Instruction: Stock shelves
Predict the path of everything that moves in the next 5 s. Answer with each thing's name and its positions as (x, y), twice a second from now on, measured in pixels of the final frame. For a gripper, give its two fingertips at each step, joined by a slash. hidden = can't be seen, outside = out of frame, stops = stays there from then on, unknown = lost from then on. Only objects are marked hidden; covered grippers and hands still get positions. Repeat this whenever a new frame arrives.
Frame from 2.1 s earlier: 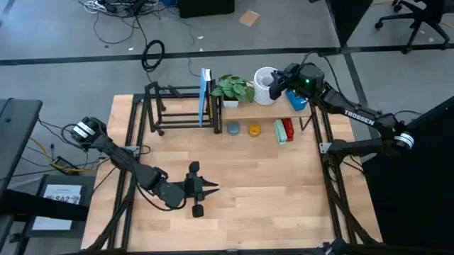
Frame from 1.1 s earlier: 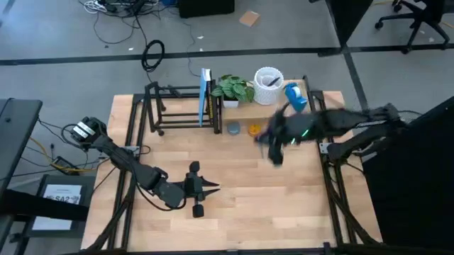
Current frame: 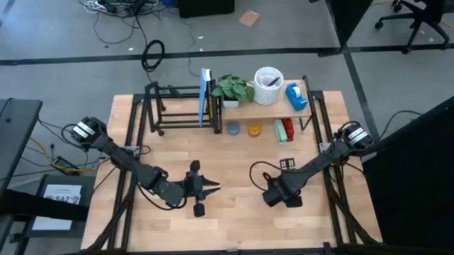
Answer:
dark blue pen: (272, 84) (272, 84) hidden hidden hidden hidden (268, 74) (272, 98) (274, 136) (277, 176) (286, 175)
right gripper: (292, 183)/(291, 181) (288, 147)/(290, 138) (284, 102)/(287, 94) (279, 84)/(283, 76) (276, 82)/(280, 77) (276, 80)/(279, 78) (273, 73)/(275, 71) (277, 97)/(278, 94) (274, 136)/(275, 133) (269, 176)/(270, 173) (277, 176)/(277, 173)

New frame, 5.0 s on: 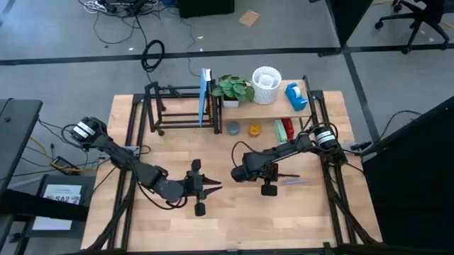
blue tape dispenser: (296, 97) (296, 97) (296, 97) (296, 97) (296, 97) (296, 97) (296, 97) (296, 97) (293, 104) (294, 137) (297, 158)
right gripper: (277, 176)/(277, 173) (285, 178)/(285, 175) (285, 173)/(285, 165) (287, 148)/(291, 139) (290, 117)/(297, 109) (291, 99)/(302, 92) (291, 98)/(301, 93) (292, 99)/(301, 94) (291, 107)/(298, 100) (293, 140)/(297, 132) (296, 161)/(298, 152)

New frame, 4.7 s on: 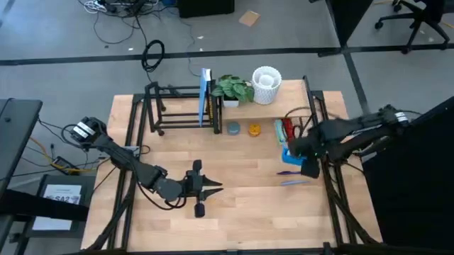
white pen holder: (267, 85) (267, 85) (267, 85) (267, 85) (267, 85) (267, 85) (266, 89) (264, 120) (280, 184) (300, 186) (310, 188)
right gripper: (295, 159)/(297, 151) (297, 161)/(299, 153) (299, 163)/(302, 150) (279, 147)/(280, 134) (262, 117)/(265, 107) (261, 89)/(266, 83) (264, 95)/(267, 90) (263, 128)/(265, 124) (278, 191)/(279, 187) (294, 195)/(295, 191) (303, 198)/(304, 194)

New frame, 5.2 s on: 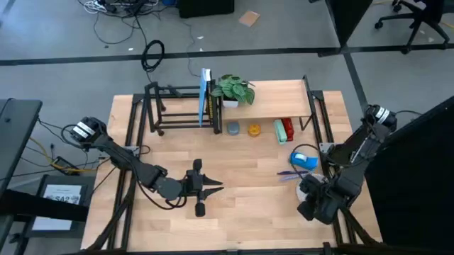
white pen holder: (312, 189) (315, 189) (318, 188) (314, 187) (271, 176) (264, 174) (263, 175) (265, 176) (265, 176) (268, 178) (292, 188)
right gripper: (304, 198)/(305, 194) (309, 199)/(308, 193) (308, 195)/(310, 190) (302, 191)/(305, 187) (275, 181)/(273, 175) (273, 185)/(270, 176) (265, 189)/(264, 180) (269, 191)/(268, 183) (270, 191)/(269, 183) (273, 191)/(272, 186) (292, 202)/(292, 198)

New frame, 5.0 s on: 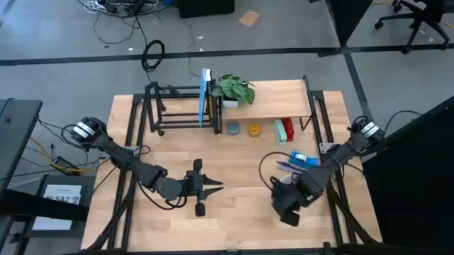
white pen holder: (294, 189) (314, 182) (315, 181) stops
mint green stapler: (280, 132) (280, 132) (280, 132) (280, 132) (280, 132) (280, 132) (280, 132) hidden hidden hidden (279, 205)
right gripper: (294, 203)/(294, 198) (309, 194)/(310, 190) (311, 194)/(312, 190) (312, 195)/(313, 189) (304, 191)/(308, 181) (282, 164)/(288, 153) (277, 142)/(289, 139) (276, 135)/(286, 132) (277, 134)/(284, 132) (275, 149)/(282, 145) (281, 198)/(282, 191)

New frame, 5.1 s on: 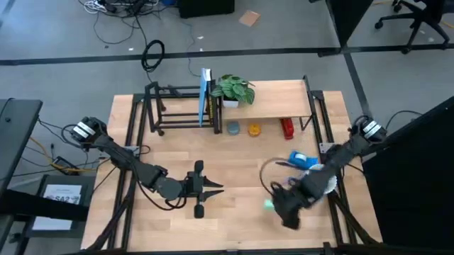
mint green stapler: (279, 205) (302, 205) (312, 206) stops
right gripper: (282, 208)/(282, 200) (304, 209)/(306, 201) (312, 212)/(315, 200) (299, 192)/(303, 180) (284, 163)/(291, 153) (283, 138)/(293, 134) (283, 132)/(294, 129) stops

